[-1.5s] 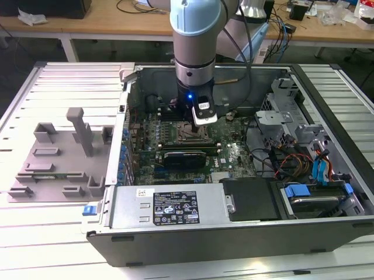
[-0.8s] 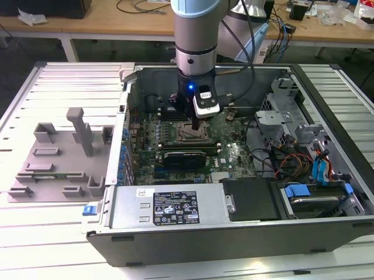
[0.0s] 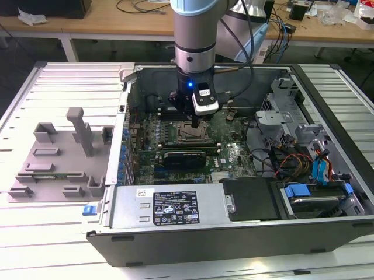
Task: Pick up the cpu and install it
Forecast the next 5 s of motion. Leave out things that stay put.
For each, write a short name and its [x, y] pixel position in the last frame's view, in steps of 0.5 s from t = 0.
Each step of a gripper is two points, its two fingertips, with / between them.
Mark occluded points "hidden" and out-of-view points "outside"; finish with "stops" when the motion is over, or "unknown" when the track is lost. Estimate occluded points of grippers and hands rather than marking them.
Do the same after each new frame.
gripper: [196, 127]/[196, 127] [196, 127]/[196, 126] [196, 126]/[196, 126] [196, 126]/[196, 126] [196, 125]/[196, 125] [196, 127]/[196, 127] [196, 129]/[196, 129] [197, 133]/[197, 133] [198, 137]/[197, 137] stops

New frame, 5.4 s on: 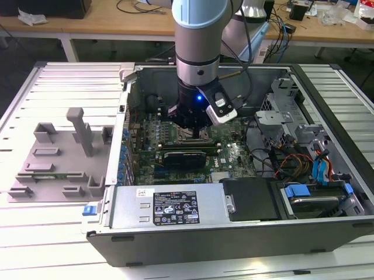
gripper: [196, 137]/[196, 137] [194, 137]/[194, 137] [192, 137]/[191, 138] [190, 139]/[189, 139] [189, 140]/[189, 140] [188, 141]/[188, 141] stops

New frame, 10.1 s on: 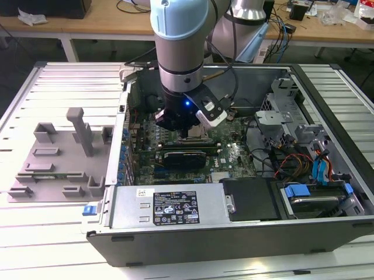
gripper: [185, 136]/[185, 136] [185, 138]/[185, 138] [185, 138]/[185, 139] [182, 140]/[182, 140] [182, 141]/[182, 141] [181, 142]/[181, 142] [181, 141]/[180, 141] [180, 140]/[179, 141] stops

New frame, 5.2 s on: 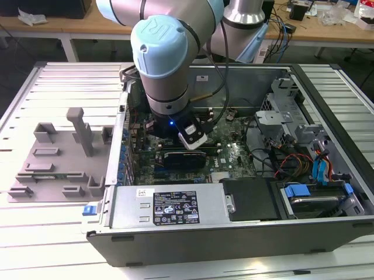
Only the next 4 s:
gripper: [177, 142]/[177, 142] [177, 142]/[177, 142] [177, 138]/[177, 139] [178, 132]/[178, 132] [179, 125]/[179, 125] [182, 126]/[182, 126] [193, 127]/[192, 127] [195, 123]/[194, 123] [197, 124]/[197, 124]

